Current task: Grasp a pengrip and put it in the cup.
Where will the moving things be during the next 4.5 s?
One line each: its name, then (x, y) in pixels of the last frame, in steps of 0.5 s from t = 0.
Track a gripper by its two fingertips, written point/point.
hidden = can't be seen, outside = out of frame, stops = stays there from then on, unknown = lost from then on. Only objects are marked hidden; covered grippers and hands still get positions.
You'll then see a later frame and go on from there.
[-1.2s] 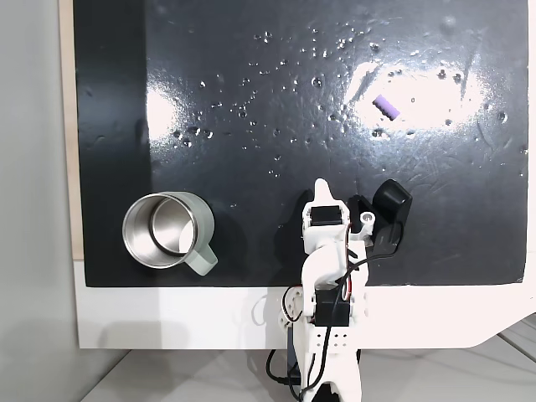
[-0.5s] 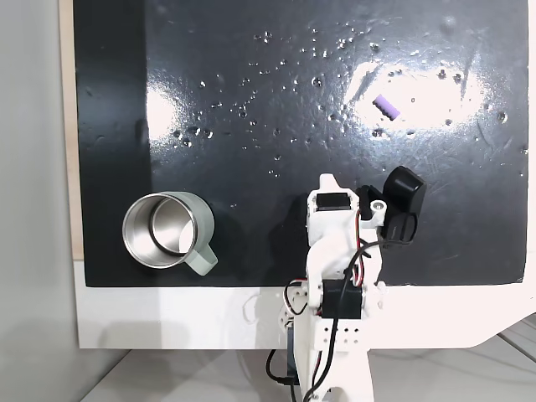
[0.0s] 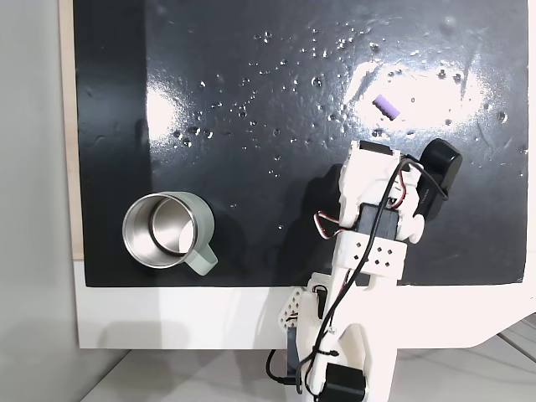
purple pen grip: (386, 107) (386, 107) (386, 107) (386, 107) (386, 107) (365, 104) (344, 101) hidden hidden hidden
gripper: (360, 151)/(360, 151) (387, 140)/(387, 140) (398, 121)/(406, 106) (387, 119)/(403, 87) (385, 120)/(400, 92) (391, 120)/(392, 119) (374, 111)/(375, 110) (247, 142)/(247, 140) (171, 201)/(170, 200) (172, 226)/(171, 225)

